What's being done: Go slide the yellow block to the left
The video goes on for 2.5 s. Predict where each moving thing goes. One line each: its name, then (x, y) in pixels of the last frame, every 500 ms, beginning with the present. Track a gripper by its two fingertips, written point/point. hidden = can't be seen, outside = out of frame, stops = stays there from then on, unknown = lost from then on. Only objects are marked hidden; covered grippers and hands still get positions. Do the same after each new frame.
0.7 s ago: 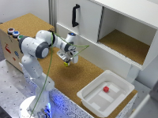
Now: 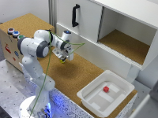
yellow block: (63, 61) (61, 60) (59, 58) stops
gripper: (65, 58)/(65, 58) (62, 56)/(62, 56) (61, 55)/(61, 55) (61, 53)/(60, 53) (61, 53)/(56, 49) (62, 53)/(55, 50)

